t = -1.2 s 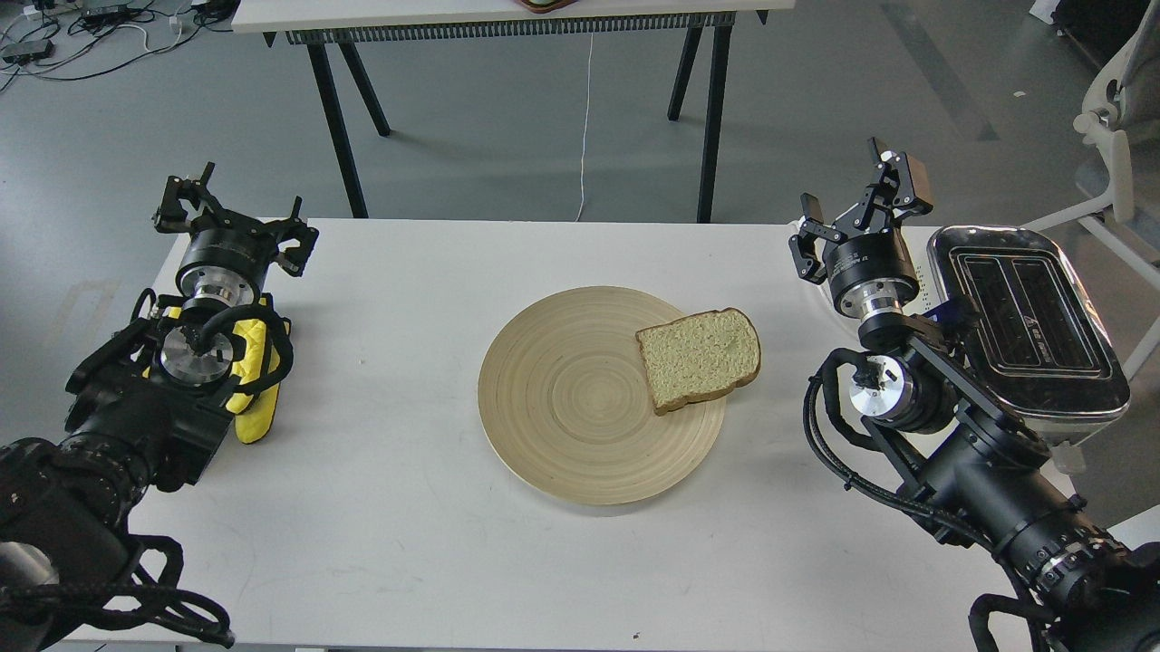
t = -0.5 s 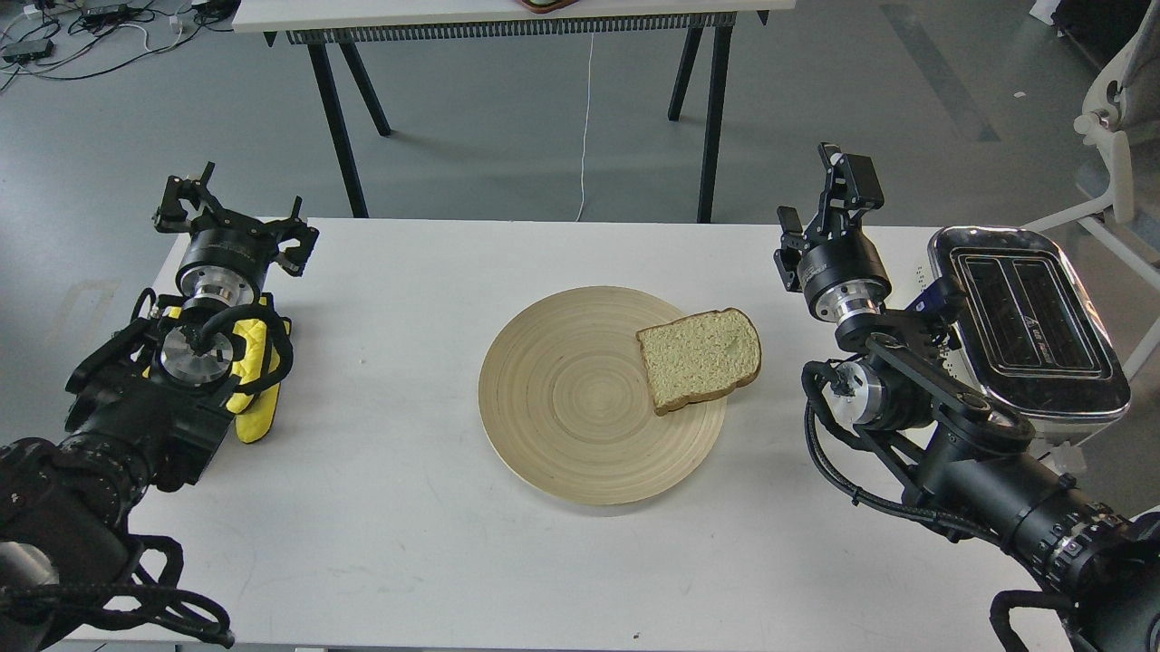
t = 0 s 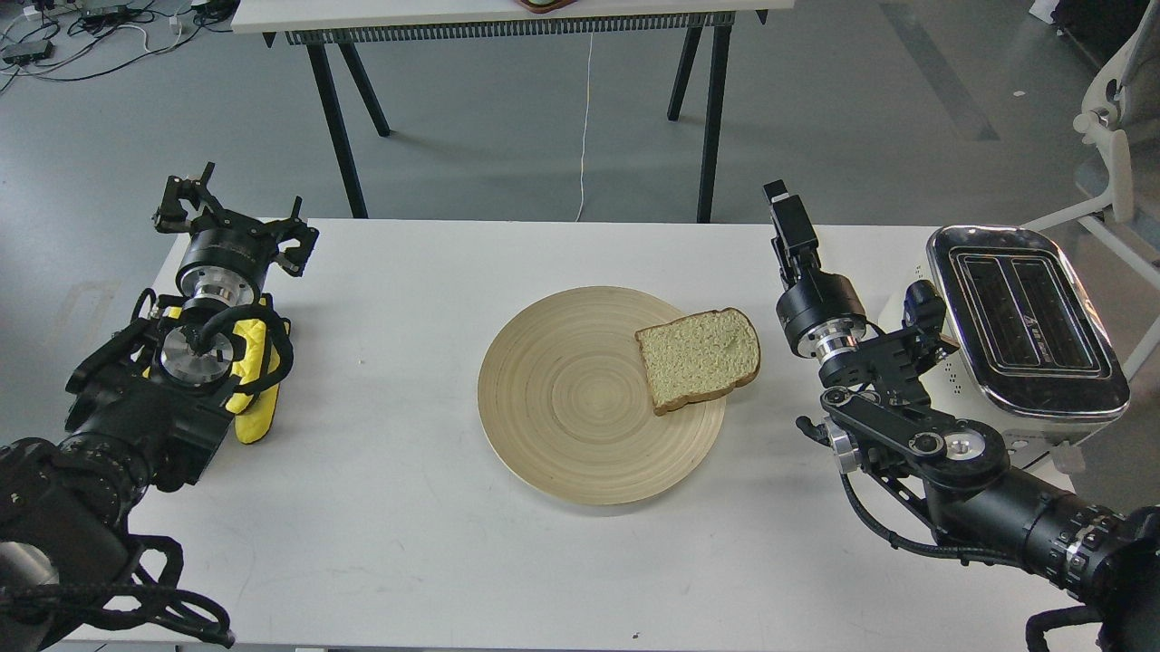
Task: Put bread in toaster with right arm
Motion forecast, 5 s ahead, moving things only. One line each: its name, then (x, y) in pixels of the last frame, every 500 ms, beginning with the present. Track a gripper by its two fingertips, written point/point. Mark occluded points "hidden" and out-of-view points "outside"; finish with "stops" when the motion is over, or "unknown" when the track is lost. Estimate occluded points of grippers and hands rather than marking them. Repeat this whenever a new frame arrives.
slice of bread: (698, 359) (698, 359) (698, 359) (696, 359) (691, 351) (749, 283) (1003, 130) (1099, 223) (1048, 266) (1057, 275) (1047, 288)
robot's right gripper: (763, 197)/(772, 244) (778, 236)/(790, 281) (777, 284)/(792, 328) (734, 320)/(748, 353) (729, 342)/(732, 348) (755, 282)/(755, 283) (1115, 88)/(1115, 89) outside (1111, 244)/(1112, 245) (1129, 247)/(1130, 249) (1114, 244)/(1128, 265)

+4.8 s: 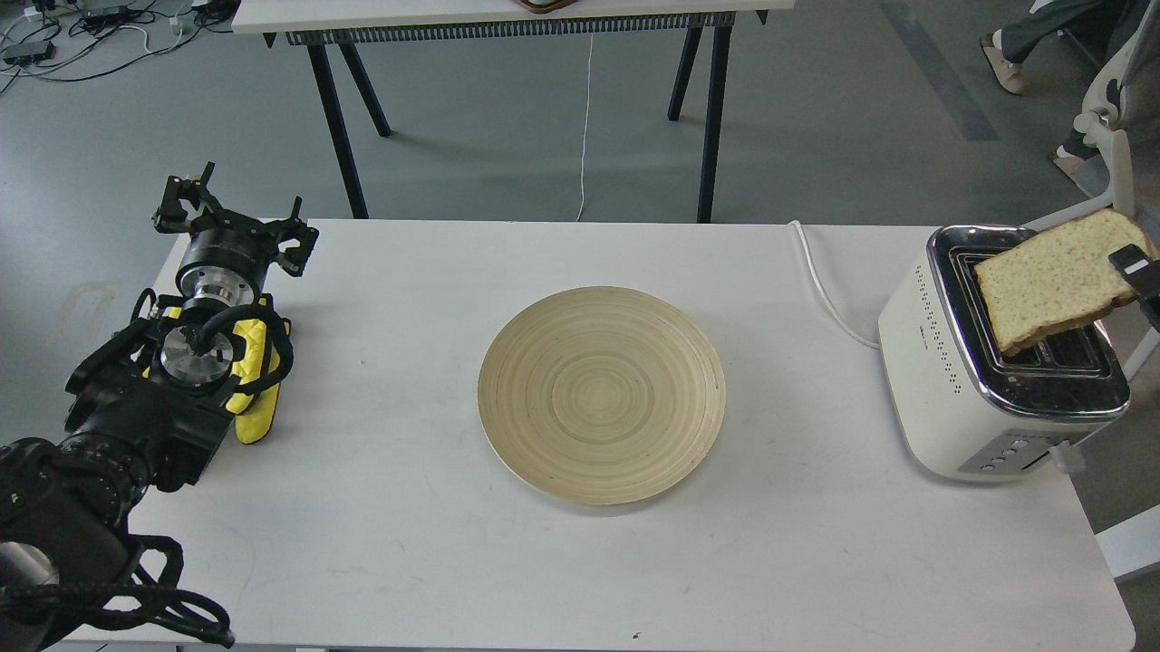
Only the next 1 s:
slice of bread: (1062, 281) (1019, 300) (1010, 304)
robot's right gripper: (1117, 250)/(1125, 262) (1103, 230)/(1126, 270) (1066, 107)/(1066, 162)

